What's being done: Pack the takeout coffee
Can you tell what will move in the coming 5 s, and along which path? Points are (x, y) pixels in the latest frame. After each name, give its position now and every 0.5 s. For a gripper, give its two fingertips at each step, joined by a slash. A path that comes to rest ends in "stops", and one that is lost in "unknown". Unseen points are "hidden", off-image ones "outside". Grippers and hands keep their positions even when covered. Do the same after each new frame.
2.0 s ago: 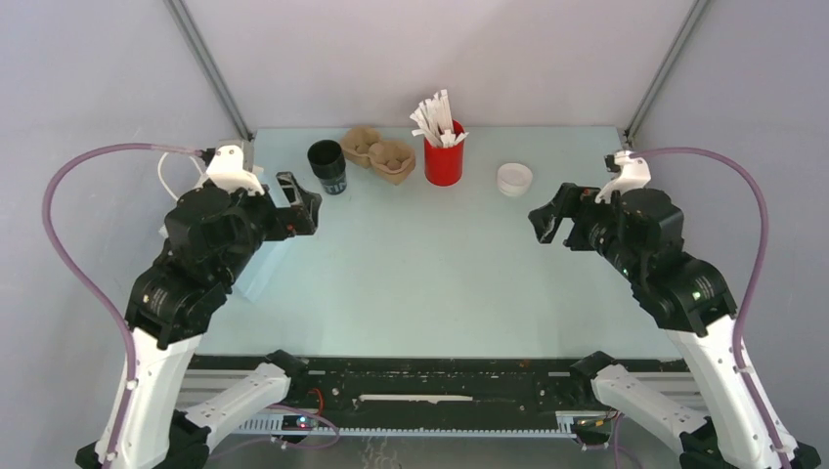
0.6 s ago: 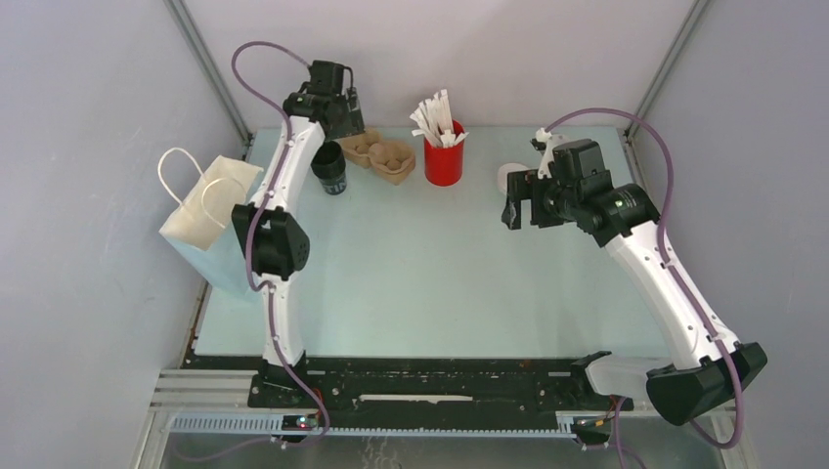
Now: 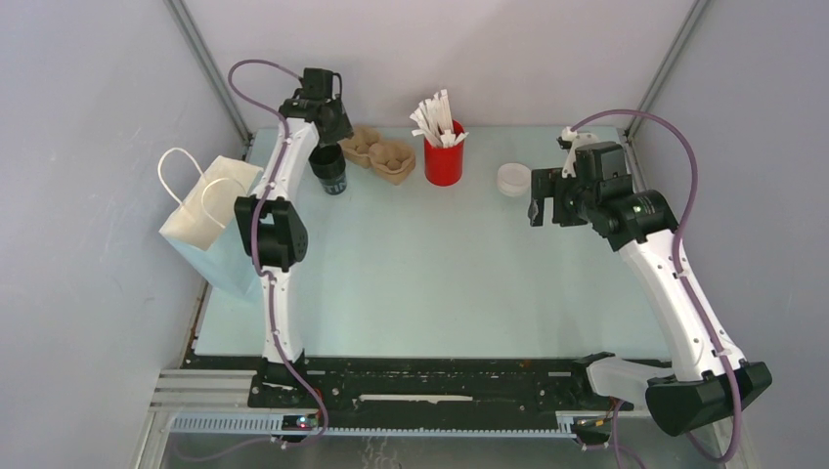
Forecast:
black coffee cup: (328, 166) (328, 166) (328, 166) (328, 166) (328, 166) (328, 166) (328, 166) (328, 166) (326, 167) (325, 166) (349, 184)
robot's left gripper: (335, 142)/(348, 136) (339, 147)/(347, 144) (342, 149)/(344, 148) (340, 149)/(342, 148) (338, 149)/(341, 148) (336, 149)/(341, 147) (337, 149)/(341, 147) (338, 145)/(338, 145) (336, 145)/(336, 145) (330, 142)/(330, 142) (329, 138)/(329, 138)

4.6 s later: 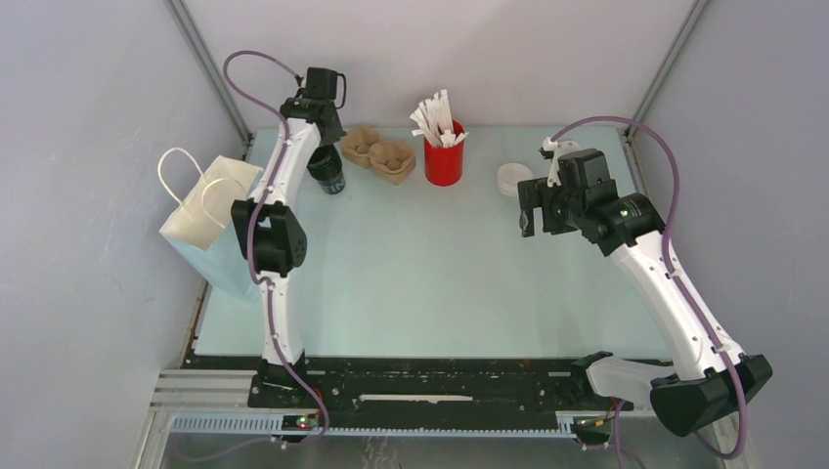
black coffee cup: (325, 166) (357, 190) (389, 214) (416, 242) (432, 269) (433, 275) stops
robot's left gripper: (330, 141)/(330, 141) (328, 134)/(328, 134) (346, 126)/(346, 126) (437, 241)/(437, 241) (447, 264)/(447, 264) (446, 274)/(449, 277) (439, 267)/(460, 285) (406, 243)/(438, 261) (387, 253)/(420, 270) (380, 254)/(415, 270) (373, 253)/(410, 269)
robot's right gripper: (522, 223)/(562, 216) (520, 224)/(560, 216) (504, 233)/(542, 224) (519, 228)/(556, 233) (516, 234)/(549, 242) (515, 221)/(545, 230) (522, 177)/(548, 187) (527, 176)/(544, 185) (528, 179)/(535, 183) (528, 182)/(533, 185) (530, 178)/(530, 178)

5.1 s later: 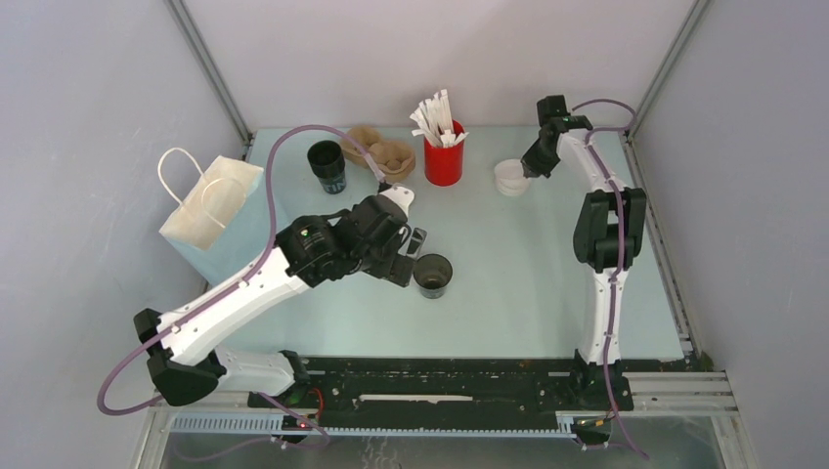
white cup lid: (512, 171) (496, 159) (418, 168) (379, 171) (372, 170) stops
robot's left gripper: (371, 252)/(409, 268) (373, 225)/(410, 221) (384, 201)/(396, 190) (369, 186)/(372, 184) (378, 183)/(383, 181) (372, 182)/(377, 181) (370, 179)/(375, 176) (367, 179)/(371, 175) (364, 175)/(364, 172) (368, 179)/(371, 174) (369, 180)/(372, 176)
robot's right gripper: (530, 175)/(530, 175) (508, 172)/(508, 172) (409, 183)/(409, 183) (389, 184)/(389, 184) (381, 191)/(381, 191) (380, 191)/(380, 191) (378, 193)/(378, 193) stops

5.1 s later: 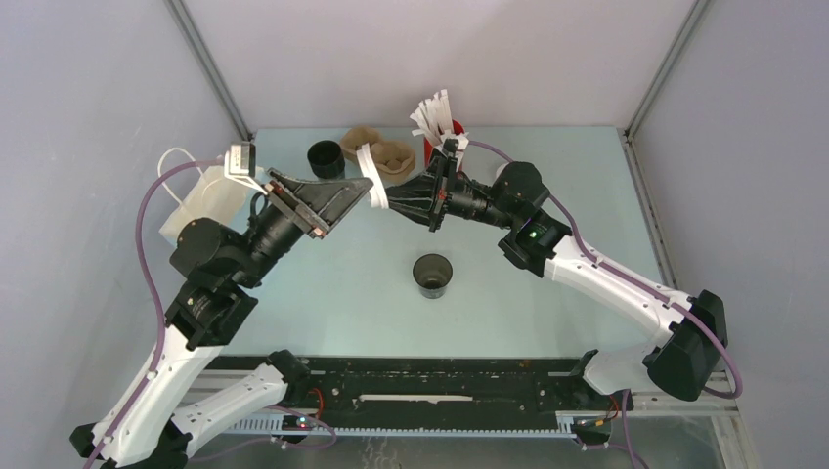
white cup lid: (372, 175) (383, 202) (432, 258) (431, 264) (431, 271) stops
robot's left gripper: (369, 181)/(373, 176) (369, 208)/(387, 199) (417, 249)/(448, 255) (418, 254)/(448, 265) (418, 259)/(446, 271) stops
robot's right gripper: (375, 197)/(375, 198) (464, 187)/(469, 204) (519, 249)/(538, 259) (528, 251)/(547, 260) (525, 258)/(544, 267) (524, 259)/(542, 267) stops

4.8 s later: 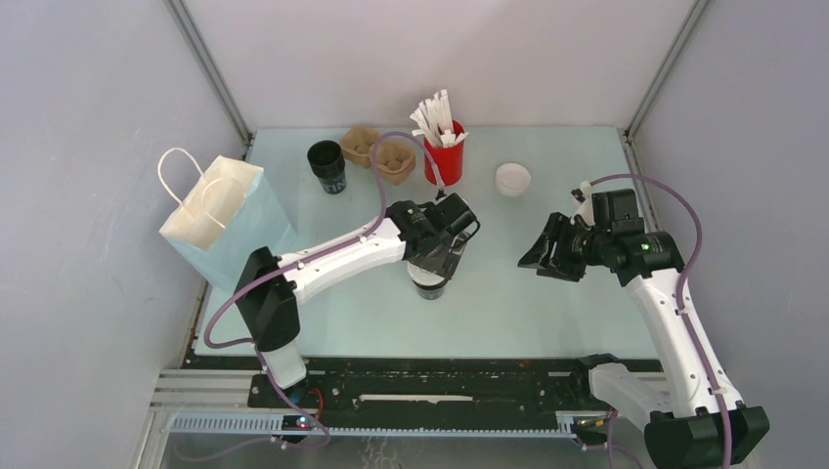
robot's left gripper: (412, 258)/(443, 271) (414, 258)/(444, 271) (411, 262)/(442, 276) (409, 261)/(444, 276) (407, 256)/(444, 270) (377, 260)/(406, 251) (391, 273)/(415, 260) (403, 272)/(420, 260) (404, 274)/(419, 264) (407, 280)/(419, 273) (412, 278)/(424, 272)
robot's right gripper: (519, 263)/(537, 271) (518, 265)/(536, 273) (517, 264)/(534, 272) (513, 263)/(530, 272) (499, 261)/(519, 270) (442, 269)/(473, 279) (428, 271)/(454, 277) (436, 274)/(448, 276) (430, 269)/(452, 275) (431, 265)/(447, 269) (432, 264)/(449, 268)

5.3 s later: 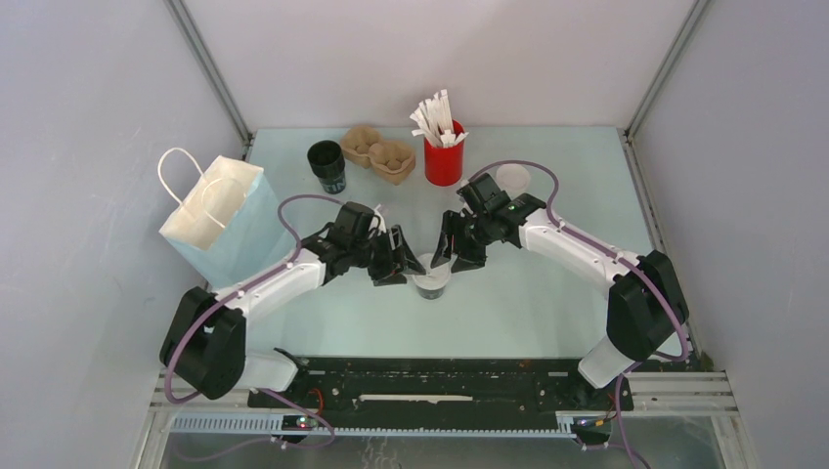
robot's left gripper: (407, 280)/(424, 272) (404, 272)/(422, 263) (405, 280)/(418, 274) (407, 280)/(420, 273) (393, 260)/(419, 250) (354, 259)/(383, 252) (348, 267)/(377, 260) stops
robot's right gripper: (433, 265)/(452, 270) (438, 268)/(459, 278) (436, 274)/(448, 285) (438, 271)/(450, 285) (438, 257)/(468, 258) (420, 274)/(451, 255) (418, 280)/(449, 260) stops

